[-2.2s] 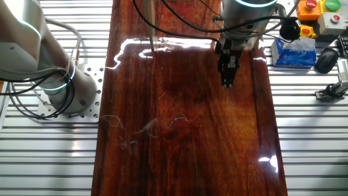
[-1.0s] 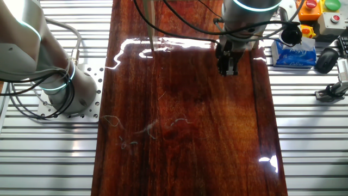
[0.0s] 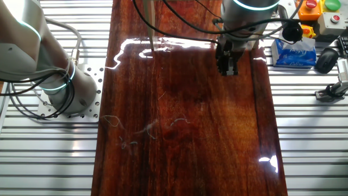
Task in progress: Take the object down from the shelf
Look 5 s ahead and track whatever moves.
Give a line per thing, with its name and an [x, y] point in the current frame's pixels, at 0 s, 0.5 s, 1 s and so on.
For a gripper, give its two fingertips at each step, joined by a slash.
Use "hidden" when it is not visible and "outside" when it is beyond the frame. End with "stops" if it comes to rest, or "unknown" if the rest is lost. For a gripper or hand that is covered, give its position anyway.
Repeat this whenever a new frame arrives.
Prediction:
gripper: [221, 72]/[221, 72] [221, 72]/[221, 72] [220, 72]/[220, 72] [221, 67]/[221, 67] [219, 50]/[219, 50] [220, 50]/[220, 50] [220, 40]/[220, 40] [218, 22]/[218, 22] [217, 23]/[217, 23] [219, 9]/[219, 9] outside

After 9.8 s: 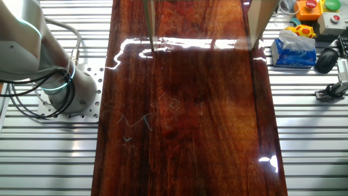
grey box with red button: hidden hidden hidden hidden hidden [226, 0] [226, 0] [227, 4] [227, 12] [225, 18] [225, 38]
gripper: outside outside outside outside outside outside outside outside outside/[233, 23] [224, 1]/[234, 24] [225, 31]/[234, 54]

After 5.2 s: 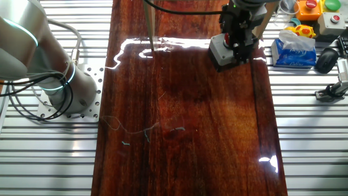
grey box with red button: [226, 51] [226, 52] [227, 65] [228, 77] [228, 79] [227, 85] [227, 90] [228, 93] [229, 97] [231, 96] [232, 95]
gripper: [225, 37]/[235, 60] [225, 38]/[235, 60] [227, 62]/[235, 84] [226, 64]/[236, 86] [228, 65]/[236, 87] [228, 77]/[233, 98] [227, 79]/[232, 100] [228, 83]/[232, 104] [231, 87]/[234, 107] [231, 85]/[233, 106] [233, 84]/[234, 104]

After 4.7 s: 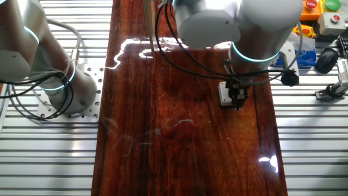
gripper: [232, 85]/[234, 105] [234, 85]/[235, 105] [235, 85]/[237, 105] [236, 86]/[238, 106] [236, 87]/[238, 106] [236, 86]/[238, 106] [236, 86]/[238, 106] [236, 86]/[238, 106] [236, 86]/[238, 106] [236, 84]/[239, 107] [235, 80]/[241, 108]

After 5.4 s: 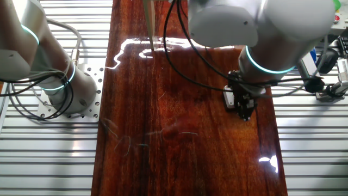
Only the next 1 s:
gripper: [232, 86]/[240, 114] [230, 94]/[237, 114] [231, 108]/[232, 111]

